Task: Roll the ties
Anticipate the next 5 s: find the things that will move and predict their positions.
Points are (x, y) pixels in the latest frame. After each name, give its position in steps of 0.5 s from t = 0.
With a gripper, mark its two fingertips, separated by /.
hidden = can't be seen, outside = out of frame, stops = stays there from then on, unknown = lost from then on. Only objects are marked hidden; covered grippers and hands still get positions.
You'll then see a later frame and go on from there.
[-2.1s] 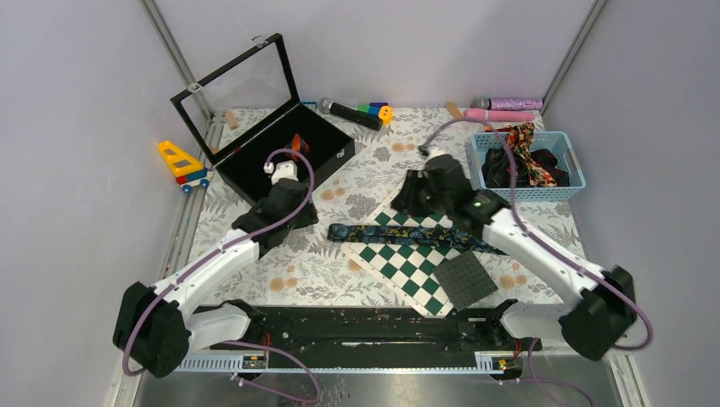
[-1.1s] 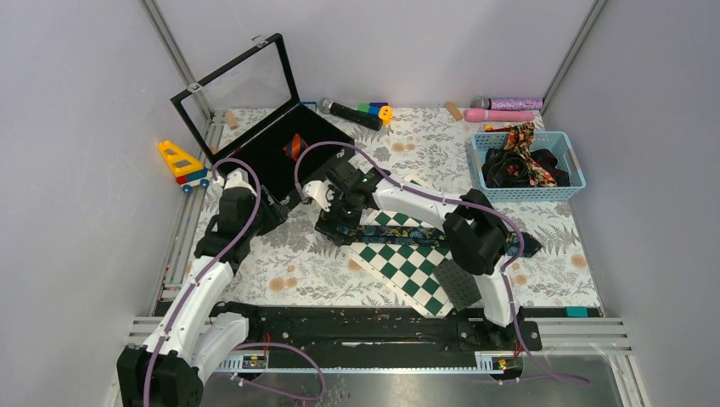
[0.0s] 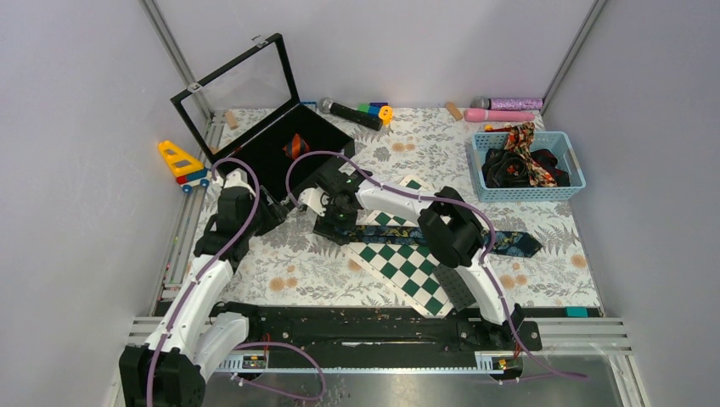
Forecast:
robot's right gripper: (341, 244)/(346, 221) (340, 241)/(344, 224) (341, 237)/(343, 228) (338, 242)/(343, 224) (334, 239)/(338, 225) (335, 236)/(336, 230) (328, 244)/(336, 222) (331, 198)/(350, 188) (328, 206)/(328, 206) (325, 219)/(325, 219) (328, 224)/(328, 224)

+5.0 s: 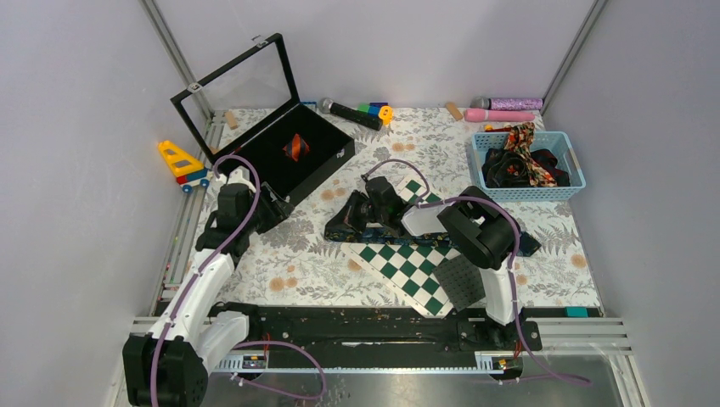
robot's left gripper: (278, 216)/(292, 207) (278, 216)/(292, 207) (278, 216)/(292, 207) (277, 215)/(292, 206) (288, 214)/(304, 205) (308, 226)/(323, 217) (313, 232)/(326, 223) (321, 231)/(333, 224) (326, 233)/(337, 228) (332, 234)/(341, 230) (335, 233)/(340, 230)
robot's right gripper: (328, 225)/(328, 225) (332, 228)/(332, 228) (332, 229)/(332, 229) (330, 218)/(330, 218) (339, 222)/(339, 222) (343, 230)/(343, 230) (341, 232)/(341, 232) (347, 235)/(347, 235) stops

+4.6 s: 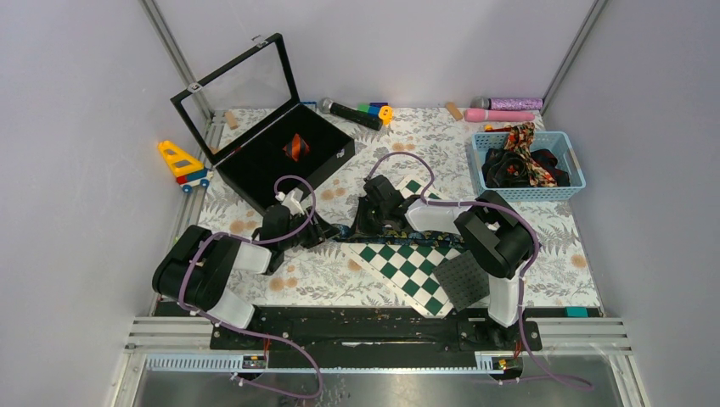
robot's left gripper: (334, 234)/(341, 230) (335, 231)/(340, 229) (326, 222)/(333, 220) (322, 219)/(329, 219) (324, 222)/(330, 223) (326, 222)/(331, 223) (331, 224)/(336, 228) (332, 227)/(340, 234) (339, 225)/(349, 233) (340, 227)/(350, 234) (342, 214)/(357, 223)
robot's right gripper: (350, 234)/(350, 234) (354, 233)/(354, 233) (377, 218)/(377, 218) (395, 221)/(395, 221) (414, 211)/(414, 211) (431, 203)/(432, 204) (449, 201)/(450, 201) stops

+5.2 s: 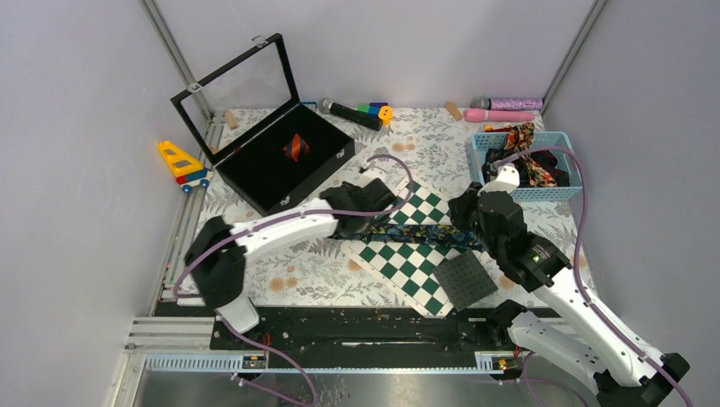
robot's left gripper: (340, 213)/(357, 220) (306, 217)/(322, 213) (307, 224)/(320, 218) (311, 225)/(324, 220) (315, 227)/(327, 222) (318, 230)/(332, 224) (323, 230)/(338, 225) (328, 231)/(342, 226) (333, 229)/(345, 225) stops
robot's right gripper: (451, 200)/(453, 201) (395, 216)/(396, 216) (337, 225)/(338, 225) (339, 225)/(339, 225) (344, 226)/(344, 226) (348, 226)/(348, 226) stops

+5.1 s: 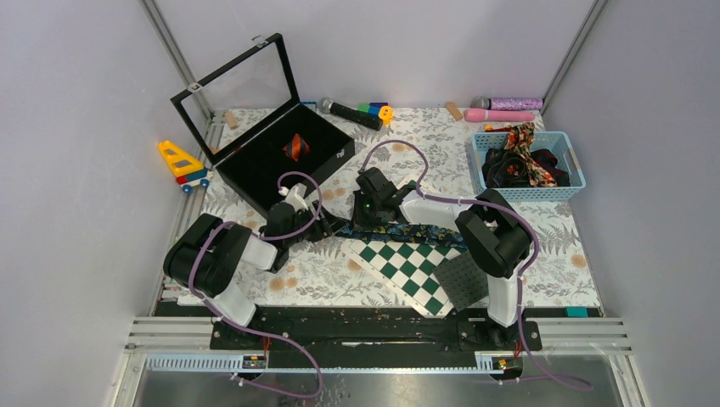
robot's right gripper: (351, 227)/(351, 227) (351, 227)/(351, 227) (352, 227)/(352, 227) (352, 227)/(352, 227) (351, 223)/(354, 223) (369, 202)/(374, 203) (387, 208)/(392, 208) (402, 204)/(407, 204) (421, 202)/(427, 203) (430, 204)/(437, 205) (433, 203)/(440, 204)

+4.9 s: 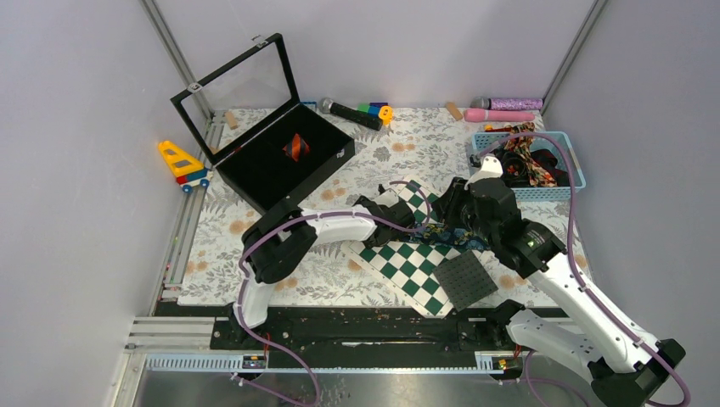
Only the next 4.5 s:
robot's left gripper: (341, 220)/(349, 226) (344, 219)/(355, 227) (348, 221)/(360, 229) (350, 222)/(362, 230) (352, 219)/(365, 228) (349, 208)/(367, 215) (308, 205)/(326, 201) (319, 218)/(333, 212) (325, 220)/(338, 214) (328, 224)/(341, 219)
robot's right gripper: (433, 203)/(440, 203) (433, 204)/(440, 205) (433, 204)/(440, 205) (433, 198)/(443, 199) (439, 187)/(453, 188) (463, 165)/(478, 169) (421, 190)/(429, 191) (365, 220)/(367, 221) (352, 220)/(354, 220) (353, 223)/(355, 223)

